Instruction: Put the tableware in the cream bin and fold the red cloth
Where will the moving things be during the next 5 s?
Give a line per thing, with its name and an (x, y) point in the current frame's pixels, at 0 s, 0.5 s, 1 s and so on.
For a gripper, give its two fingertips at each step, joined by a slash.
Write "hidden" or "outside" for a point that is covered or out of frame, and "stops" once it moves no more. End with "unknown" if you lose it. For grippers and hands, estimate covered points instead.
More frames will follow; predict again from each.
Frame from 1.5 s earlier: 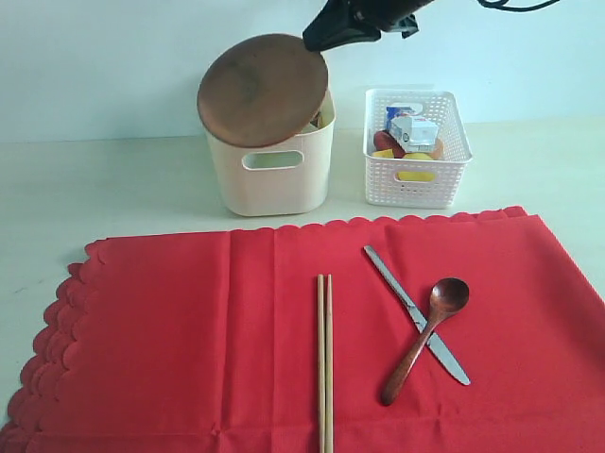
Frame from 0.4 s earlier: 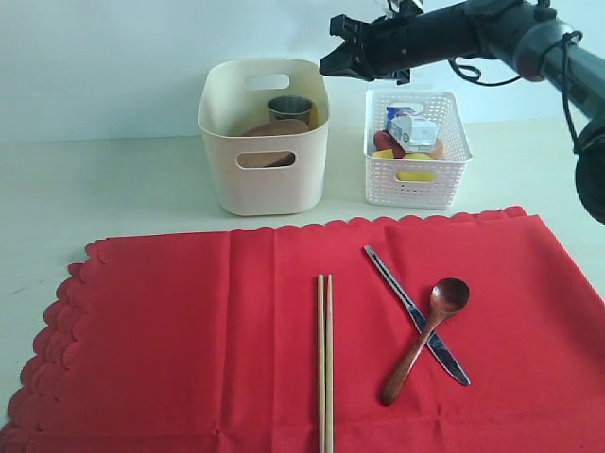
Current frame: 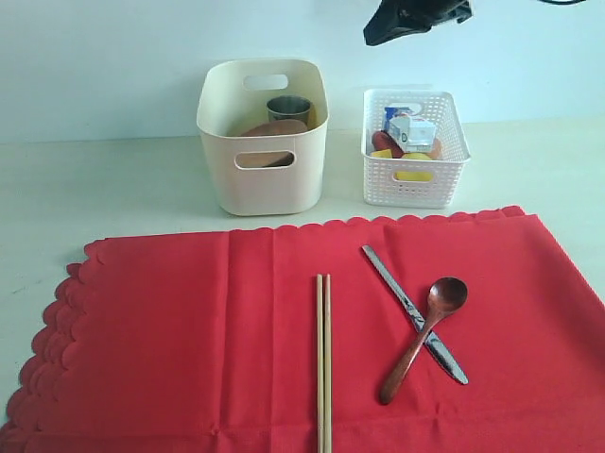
wooden chopstick: (329, 368) (329, 368) (329, 368) (334, 359) (340, 350) (345, 341) (332, 245) (317, 240) (283, 136) (295, 16) (288, 77)
wooden chopstick: (320, 368) (320, 368) (320, 368) (326, 366) (332, 364) (338, 362) stops
robot's right gripper: (369, 38)/(369, 38) (378, 57)/(378, 57) (410, 180)/(410, 180) (337, 297)/(342, 293) (309, 370)/(350, 346) (319, 333)/(324, 331) (309, 229)/(315, 226) (309, 289)/(314, 286) (261, 119)/(266, 117) outside (272, 69)/(280, 66)

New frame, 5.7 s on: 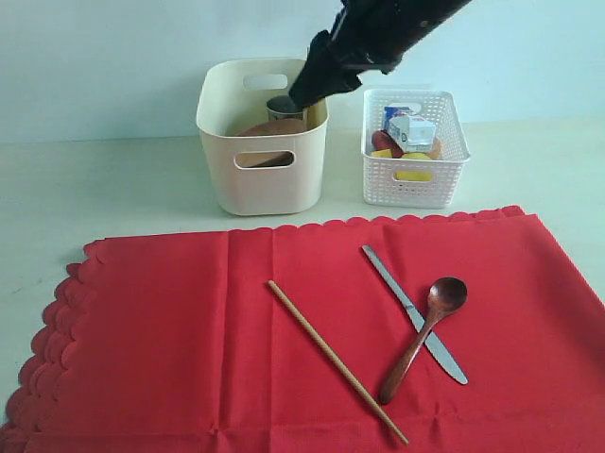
wooden chopstick: (338, 362) (338, 362) (338, 362) (329, 252) (320, 141) (309, 115) (298, 90) (288, 76) (316, 100) (311, 128) (300, 140)
dark wooden spoon: (425, 338) (425, 338) (425, 338) (448, 307) (471, 277) stops
robot's right gripper: (292, 96)/(322, 78) (311, 302)/(339, 271) (311, 360)/(336, 330) (334, 328)/(338, 324) (306, 136)/(311, 133) (312, 5)/(318, 4) outside (278, 55)/(283, 52) (271, 46)/(299, 35) (359, 24)/(398, 11) (417, 145)/(463, 136)

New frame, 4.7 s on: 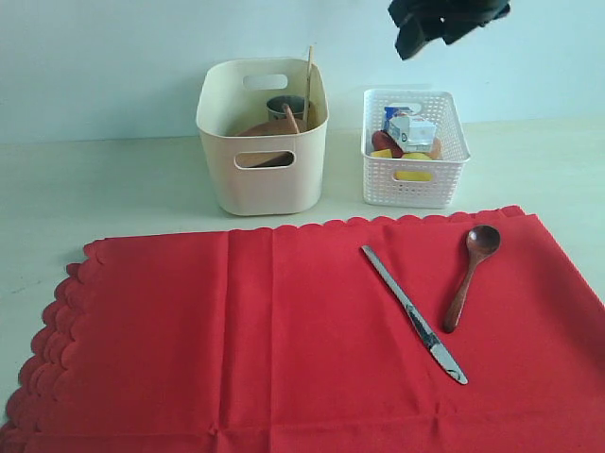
dark wooden spoon: (471, 277) (471, 277) (471, 277) (471, 277) (471, 277) (471, 277) (472, 276) (463, 239) (398, 131) (334, 47) (304, 65)
robot's right gripper: (399, 55)/(443, 42) (430, 192)/(476, 183) (432, 226)/(479, 220) (435, 263)/(482, 256) (455, 268)/(507, 265) (442, 260)/(494, 265) (460, 285)/(473, 287) (461, 251)/(471, 251) (393, 142)/(401, 142) (327, 38)/(334, 37) (292, 57)/(298, 56)

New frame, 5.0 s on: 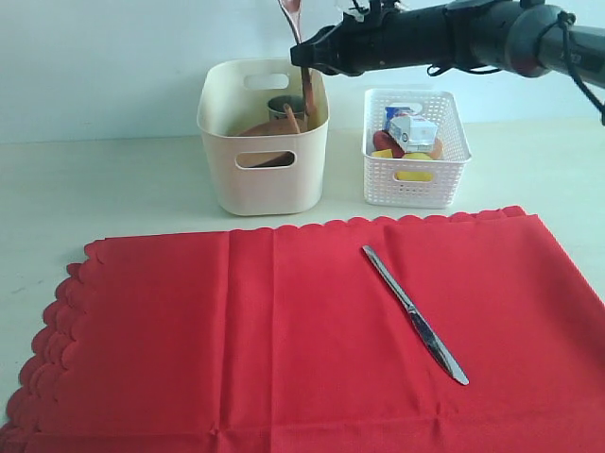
dark wooden spoon: (303, 61) (309, 117) (310, 131) stops
steel table knife: (416, 315) (416, 315) (416, 315) (416, 315) (416, 315) (416, 315) (416, 315) (420, 314) (409, 258) (359, 111) (307, 20)
robot's right gripper: (293, 55)/(299, 54) (287, 102)/(305, 98) (335, 82)/(352, 79) (375, 157)/(392, 155) (397, 253)/(415, 246) (382, 271)/(398, 263) (380, 286)/(397, 278) (384, 292)/(395, 287) (383, 239)/(391, 235) (313, 66)/(322, 62) outside

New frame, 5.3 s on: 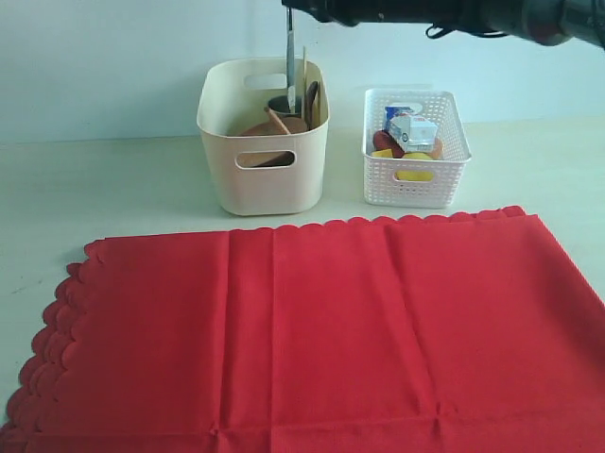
steel table knife: (290, 26) (292, 78) (297, 117) (303, 129) stops
robot's right gripper: outside (281, 65)/(287, 65) (273, 81)/(294, 77) (374, 2)/outside outside outside outside outside outside stops

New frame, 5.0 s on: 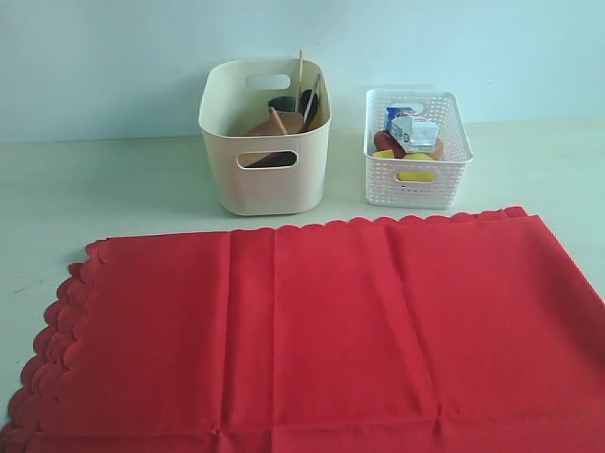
red scalloped cloth: (314, 342) (314, 342) (314, 342) (314, 342) (314, 342) (314, 342) (314, 342) (316, 341) (316, 337) (240, 337) (210, 333)
robot's left gripper: outside outside outside/(29, 322) (9, 381)/(77, 365) (38, 395)/(100, 375) (50, 387)/(109, 366) (93, 380)/(145, 358) (122, 363)/(136, 357) (119, 328)/(122, 327) (15, 301)/(18, 300) (21, 239)/(24, 238)
robot's right gripper: outside outside outside outside outside outside outside outside (595, 89)/(596, 89) (503, 243)/(504, 243) (469, 325)/(470, 325)

